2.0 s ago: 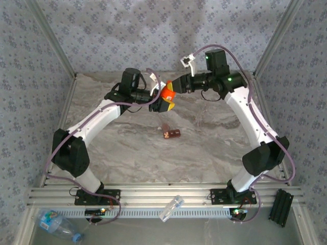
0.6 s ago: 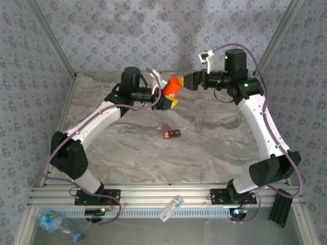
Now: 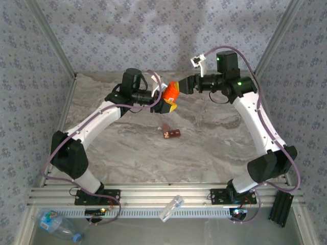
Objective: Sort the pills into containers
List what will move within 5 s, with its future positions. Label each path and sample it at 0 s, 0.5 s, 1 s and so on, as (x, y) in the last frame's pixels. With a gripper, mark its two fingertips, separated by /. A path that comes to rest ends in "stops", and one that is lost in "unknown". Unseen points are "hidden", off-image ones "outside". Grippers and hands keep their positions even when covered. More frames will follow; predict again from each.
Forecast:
robot's left gripper: (175, 98)/(176, 106) (175, 98)/(177, 106) (175, 98)/(176, 105) (170, 100)/(175, 106) (170, 93)/(175, 99) (174, 92)/(176, 99) (175, 98)/(176, 105) (175, 99)/(176, 106) (173, 99)/(176, 106) (169, 93)/(174, 99) (171, 92)/(175, 99)
robot's right gripper: (175, 86)/(181, 83) (173, 88)/(179, 85) (173, 89)/(177, 87) (170, 91)/(176, 92) (176, 84)/(185, 85) (181, 83)/(189, 79) (174, 86)/(181, 82) (174, 87)/(178, 85) (172, 87)/(176, 87) (169, 83)/(179, 85) (184, 75)/(193, 75)

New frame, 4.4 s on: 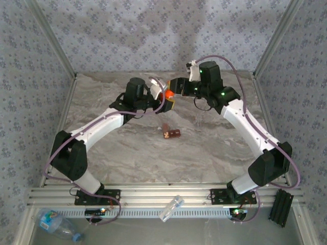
robot's left gripper: (169, 96)/(175, 102) (170, 92)/(174, 99) (176, 95)/(177, 103) (176, 98)/(176, 105) (172, 98)/(175, 105) (170, 94)/(175, 101) (169, 93)/(173, 100) (172, 95)/(175, 103) (172, 95)/(175, 103) (170, 94)/(175, 101) (164, 92)/(171, 98)
robot's right gripper: (169, 85)/(176, 86) (185, 74)/(195, 76) (175, 83)/(182, 79) (172, 88)/(177, 85) (170, 90)/(175, 89) (169, 86)/(179, 87) (179, 86)/(188, 83) (173, 86)/(180, 83) (171, 87)/(176, 85) (170, 86)/(174, 85) (167, 89)/(174, 90)

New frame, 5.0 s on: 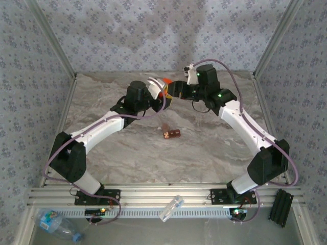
orange pill bottle: (165, 89) (167, 89) (169, 90) (169, 90) (169, 90) (169, 90) (170, 90) (179, 94) (192, 103) (202, 113) (204, 118)
robot's left gripper: (164, 92)/(171, 98) (172, 92)/(176, 99) (176, 95)/(178, 103) (175, 96)/(177, 103) (172, 95)/(176, 102) (173, 95)/(177, 102) (173, 92)/(178, 101) (170, 89)/(178, 103) (156, 91)/(167, 104) (141, 85)/(158, 93) (140, 84)/(157, 91)
robot's right gripper: (167, 89)/(174, 90) (178, 85)/(187, 84) (170, 86)/(178, 83) (169, 86)/(174, 85) (168, 86)/(174, 85) (169, 86)/(175, 85) (169, 86)/(174, 85) (178, 87)/(184, 87) (193, 99)/(200, 99) (201, 110)/(208, 109) (202, 113)/(211, 114)

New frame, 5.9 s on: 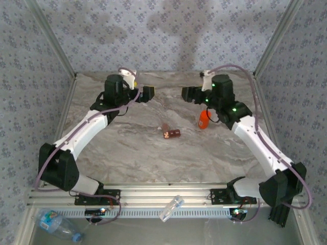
robot's left gripper: (137, 84)/(153, 88) (142, 100)/(155, 102) (153, 112)/(157, 113) (160, 116)/(160, 116) (161, 117)/(161, 117) (163, 120)/(163, 120) (165, 123)/(165, 123) (165, 126)/(165, 126) (161, 126)/(161, 126) (164, 128)/(165, 128) (166, 131)/(166, 131)
robot's right gripper: (184, 90)/(197, 88) (171, 124)/(183, 124) (175, 131)/(186, 131) stops

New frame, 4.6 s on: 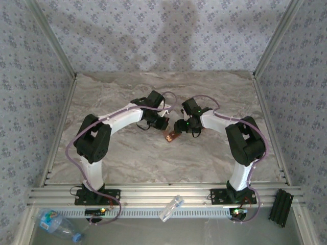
robot's left gripper: (166, 128)/(166, 128) (163, 130)/(163, 130) (160, 128)/(160, 128) (165, 131)/(165, 131) (170, 135)/(170, 135) (170, 138)/(171, 138) (171, 139)/(171, 139) (170, 139)/(170, 139) (170, 130)/(173, 131) (145, 92)/(163, 98) (97, 91)/(119, 92)
robot's right gripper: (177, 131)/(188, 130) (177, 131)/(188, 130) (177, 131)/(188, 130) (177, 131)/(188, 130) (177, 130)/(187, 130) (177, 130)/(187, 130) (176, 130)/(187, 130) (176, 130)/(187, 130) (177, 130)/(187, 129) (174, 103)/(187, 103) (220, 88)/(239, 94)

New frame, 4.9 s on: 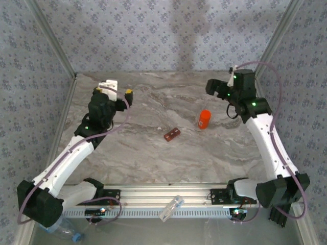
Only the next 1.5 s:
robot's left gripper: (106, 87)/(128, 90) (86, 116)/(106, 115) (89, 122)/(107, 120) (93, 115)/(110, 114)
robot's right gripper: (211, 84)/(230, 89) (234, 111)/(252, 119) (230, 118)/(247, 124) (222, 115)/(240, 117)

